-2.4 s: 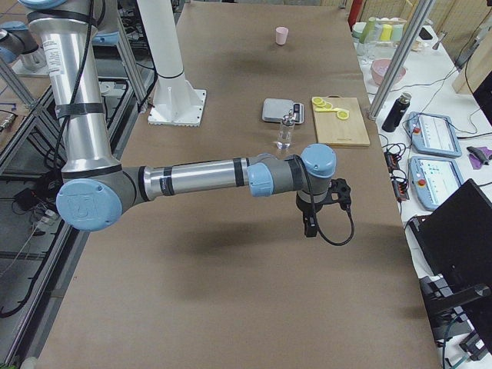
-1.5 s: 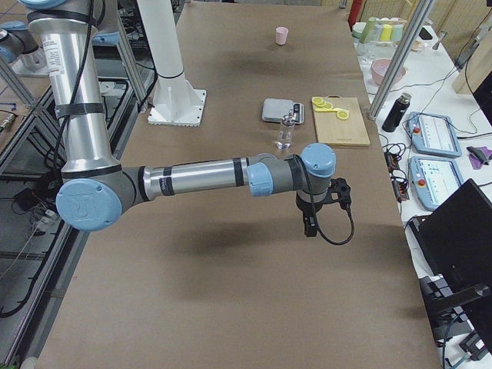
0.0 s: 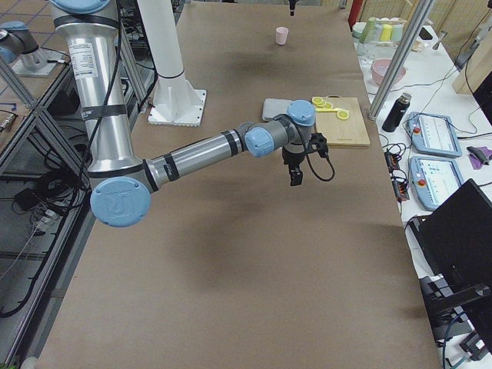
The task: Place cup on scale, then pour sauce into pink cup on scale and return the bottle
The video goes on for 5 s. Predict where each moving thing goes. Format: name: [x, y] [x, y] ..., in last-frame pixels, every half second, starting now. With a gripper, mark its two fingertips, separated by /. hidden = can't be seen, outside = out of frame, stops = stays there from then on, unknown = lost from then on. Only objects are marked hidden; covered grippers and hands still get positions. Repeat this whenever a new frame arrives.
robot's left gripper: [293, 10]/[292, 17] [296, 14]/[293, 21] [297, 16]/[294, 23] [295, 17]/[292, 24] [293, 21]/[290, 28] [291, 24]/[287, 31] [288, 25]/[284, 31] [286, 27]/[282, 33] [285, 30]/[282, 35] [284, 33]/[283, 34] [285, 34]/[285, 34]
robot's right gripper: [287, 165]/[293, 185] [283, 156]/[290, 174] [274, 146]/[282, 164] [267, 143]/[276, 160] [265, 141]/[274, 158] [265, 139]/[274, 156] stops

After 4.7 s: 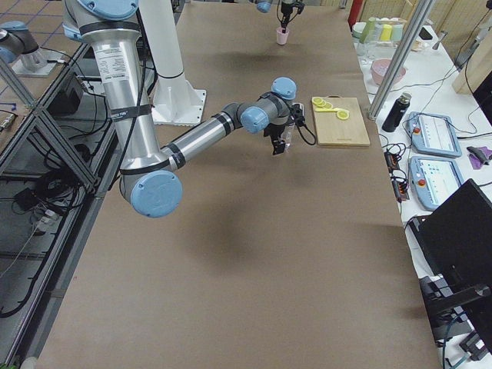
pink cup: [282, 36] [286, 38] [285, 48] [284, 58] [283, 64] [282, 69] [279, 74] [276, 78] [274, 82] hidden hidden
robot's left gripper: [284, 34]/[284, 34] [287, 35]/[287, 36] [288, 47]/[288, 47] [284, 57]/[284, 57] [283, 59]/[283, 59] [282, 67]/[282, 67] [278, 71]/[278, 72] [275, 76]/[275, 77] [273, 80]/[273, 80] [269, 85]/[269, 85] [268, 89]/[268, 89]
robot's right gripper: [266, 137]/[275, 154] [266, 133]/[276, 149] [267, 128]/[277, 142] [268, 125]/[278, 140] [268, 120]/[276, 135] [269, 120]/[278, 135] [273, 124]/[282, 137] [277, 123]/[287, 136] [277, 124]/[287, 136] [279, 123]/[289, 135] [283, 120]/[293, 133]

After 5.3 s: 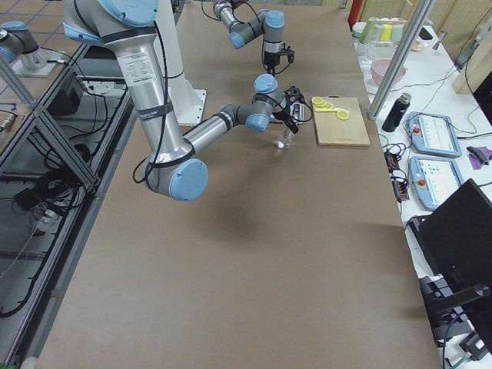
clear glass sauce bottle: [288, 134] [288, 134] [288, 134] [287, 134] [287, 133] [287, 132] [287, 130] [287, 127] [288, 125] [288, 123] [287, 121]
robot's left gripper: [269, 90]/[269, 91] [270, 92]/[270, 92] [270, 92]/[270, 93] [271, 92]/[271, 93] [273, 92]/[273, 93] [278, 95]/[278, 95] [280, 97]/[280, 98] [280, 97]/[280, 98] [280, 94]/[280, 99] [280, 85]/[280, 93] [286, 67]/[286, 72]
robot's right gripper: [285, 120]/[295, 132] [287, 121]/[297, 133] [286, 123]/[296, 136] [287, 124]/[294, 133] [287, 124]/[294, 132] [286, 123]/[293, 131] [287, 120]/[294, 129] [288, 114]/[295, 123] stops

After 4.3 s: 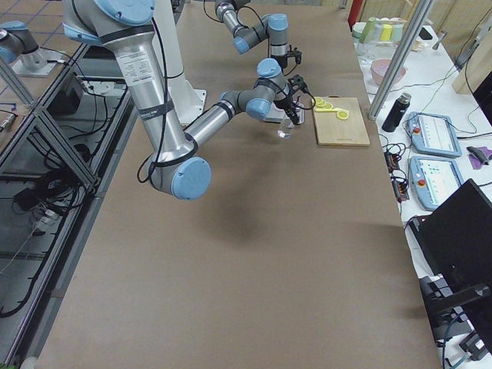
clear glass sauce bottle: [288, 124] [287, 122] [285, 120] [282, 118] [279, 117] [276, 115] [273, 112] [271, 109] [274, 107] [277, 105] [279, 105]
robot's left gripper: [280, 89]/[280, 96] [283, 75]/[283, 80] [293, 56]/[294, 61] [301, 42]/[302, 48] [305, 28]/[305, 34] [310, 8]/[311, 14] outside/[307, 4] outside outside stops
robot's right gripper: [289, 114]/[296, 123] [289, 113]/[296, 121] [287, 112]/[294, 119] [282, 110]/[290, 115] [279, 109]/[288, 112] [277, 108]/[286, 110] [273, 110]/[282, 111] [270, 105]/[279, 104] [271, 99]/[282, 98] [274, 100]/[285, 98] [277, 103]/[288, 101]

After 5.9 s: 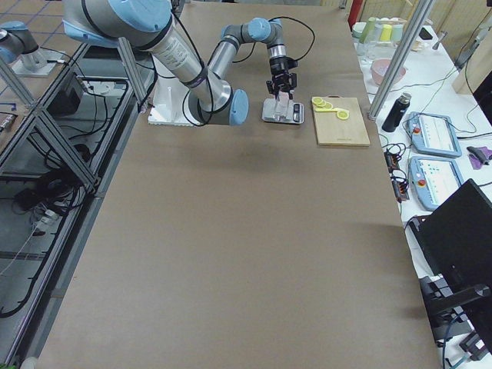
clear glass sauce bottle: [282, 105] [286, 105] [289, 105] stops
robot's right gripper: [279, 104]/[290, 101] [281, 105]/[293, 101] [287, 104]/[298, 99] [288, 105]/[299, 98] [287, 109]/[298, 101] [287, 110]/[298, 102] [289, 109]/[299, 100] [289, 107]/[299, 98] stops

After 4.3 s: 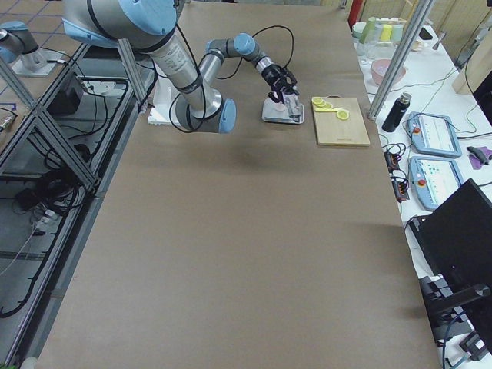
clear glass sauce bottle: [292, 104] [292, 104] [296, 105] [303, 108] [310, 112] [317, 128] [323, 145] [324, 159] [321, 170] [318, 181] [317, 190]
robot's right gripper: [288, 107]/[298, 97] [289, 106]/[298, 96] [286, 108]/[295, 99] [295, 108]/[304, 102] [314, 108]/[324, 108] [326, 117]/[336, 121] [329, 135]/[338, 142] [325, 152]/[334, 161] [324, 162]/[332, 174] [322, 178]/[330, 190] [323, 181]/[331, 193]

